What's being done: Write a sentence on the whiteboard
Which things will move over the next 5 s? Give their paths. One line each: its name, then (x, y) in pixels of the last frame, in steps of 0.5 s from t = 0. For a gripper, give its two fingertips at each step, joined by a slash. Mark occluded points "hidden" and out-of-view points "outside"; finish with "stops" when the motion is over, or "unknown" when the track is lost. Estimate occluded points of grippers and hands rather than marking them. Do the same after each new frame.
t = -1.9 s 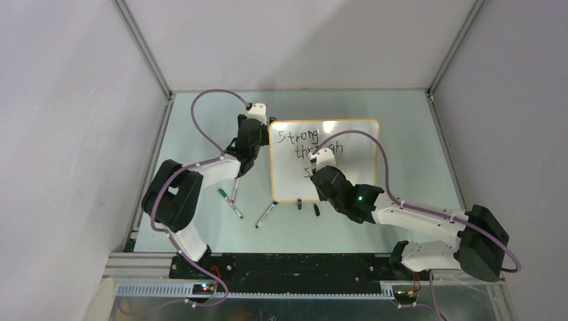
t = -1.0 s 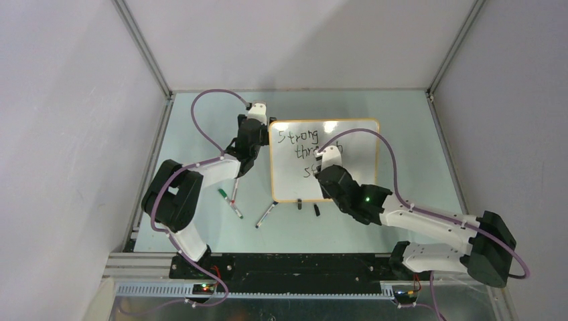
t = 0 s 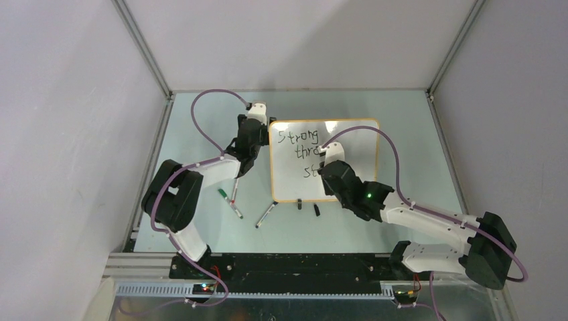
black marker: hidden hidden hidden hidden hidden hidden hidden (331, 173) (338, 176) (339, 181) (336, 182)

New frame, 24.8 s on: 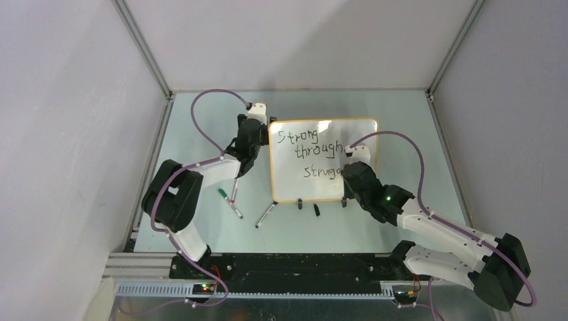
black marker: (347, 176) (345, 180) (347, 179) (353, 175) (352, 170) (350, 166) (350, 165) (349, 167) stops
robot's right gripper: (347, 182)/(348, 181) (345, 186)/(346, 185) (344, 184)/(345, 184) (351, 175)/(353, 174) (350, 173)/(352, 172) (350, 168)/(352, 168) (349, 168)/(351, 168) (348, 174)/(350, 174) stops

